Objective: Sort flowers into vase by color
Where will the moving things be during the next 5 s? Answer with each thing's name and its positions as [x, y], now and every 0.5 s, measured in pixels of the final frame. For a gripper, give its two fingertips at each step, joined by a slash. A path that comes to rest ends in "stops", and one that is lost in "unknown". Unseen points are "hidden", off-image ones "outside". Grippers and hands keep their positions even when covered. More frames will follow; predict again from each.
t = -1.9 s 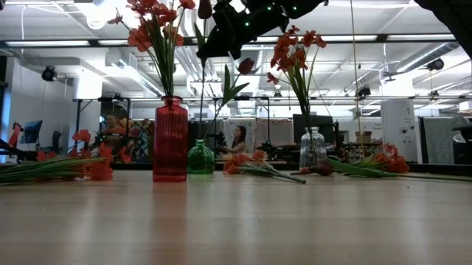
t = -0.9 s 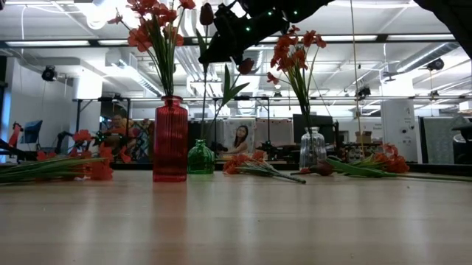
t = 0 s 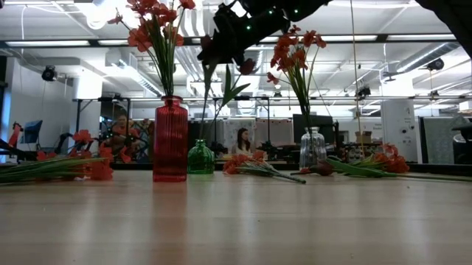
dark red tulip: [206, 88] [220, 96] stops
robot's left gripper: outside outside outside outside outside outside outside [51, 22]/[51, 22] [44, 112]/[44, 112] [21, 106]/[21, 106] outside
robot's right gripper: [199, 57]/[203, 62] [209, 48]/[213, 53] [212, 37]/[217, 44] outside/[232, 7] outside outside outside/[338, 12] [391, 80]/[391, 88] [399, 134]/[402, 136] [378, 136]/[383, 139] [355, 130]/[360, 135]

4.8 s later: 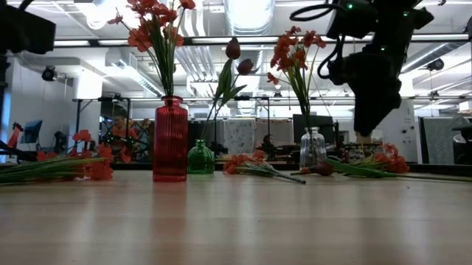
red flower bunch: [56, 165] [56, 165] [56, 165] [56, 165] [54, 162] [50, 157] [57, 63] hidden hidden hidden [111, 4]
robot's right gripper: [359, 131]/[364, 136] [350, 128]/[355, 133] [343, 125]/[349, 131] [333, 122]/[339, 128] [326, 116]/[330, 122] [325, 105]/[328, 113] [325, 104]/[327, 112] [321, 78]/[318, 91] [319, 34]/[309, 53] [322, 19]/[308, 40] outside

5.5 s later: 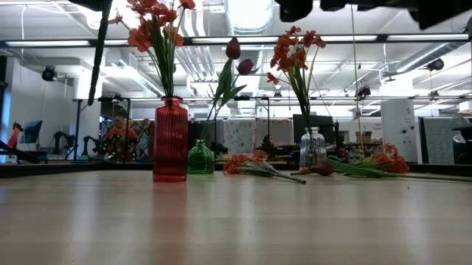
red flower bunch: [106, 7] [130, 7] [136, 7] [141, 7] [145, 9] [162, 18] [206, 7] [200, 4] [196, 7] [193, 10] [191, 17]
robot's left gripper: outside outside outside outside outside [160, 5]/outside [111, 14]/[106, 6] [100, 21]/[93, 14] [105, 30]/[102, 26] [107, 31]/[104, 28] [109, 33]/[107, 30]

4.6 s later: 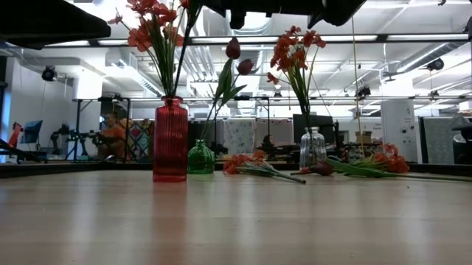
red flower bunch: [192, 10] [190, 19] [189, 27] [187, 35] [186, 43] [185, 48] [184, 52] [183, 56] stops
robot's left gripper: [107, 31]/[104, 28] [109, 33]/[107, 30] [109, 33]/[108, 31] [110, 33]/[108, 31] [109, 33]/[108, 30] [109, 33]/[108, 30] [109, 34]/[108, 31] [109, 35]/[107, 32] [110, 35]/[109, 32] [113, 37]/[112, 34] [113, 37]/[112, 34]
robot's right gripper: outside outside outside outside/[181, 2] [177, 7]/[182, 16] [176, 17]/[185, 31] [180, 33]/[191, 48] [198, 33]/[206, 48] [247, 42]/[254, 56] [327, 91]/[337, 98] [358, 126]/[366, 126]

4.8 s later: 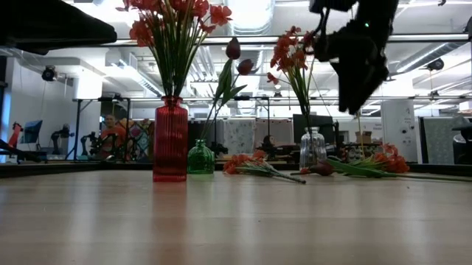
orange flower bunch: [257, 167] [257, 167] [257, 167] [257, 167] [257, 167] [257, 163] [257, 155] [260, 140] [277, 95] [294, 49] hidden
robot's left gripper: [113, 37]/[112, 34] [113, 37]/[112, 34] [115, 38]/[115, 35] [116, 39]/[116, 36] [117, 39]/[116, 36] [117, 39]/[116, 36] [117, 39]/[116, 37] [117, 39]/[116, 37] [120, 18]/[120, 14] outside outside
robot's right gripper: [343, 111]/[352, 114] [361, 139]/[374, 134] [309, 129]/[322, 133] [263, 150]/[280, 151] [262, 171]/[281, 170] [266, 179]/[277, 178] [270, 173]/[272, 173] [284, 147]/[285, 147] [309, 102]/[310, 102] [333, 53]/[334, 55] outside

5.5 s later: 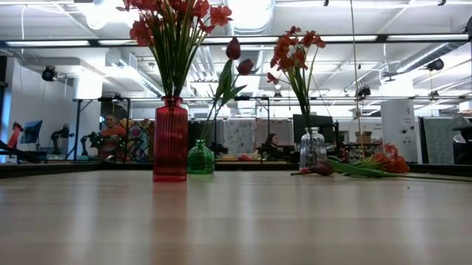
orange flower bunch: hidden hidden hidden [327, 2] [317, 3] [270, 3] [245, 4] [250, 4] [275, 4] [301, 4] [321, 4]
robot's right gripper: outside outside outside outside outside outside outside outside outside [285, 8]/[286, 9] [316, 14]/[317, 15]

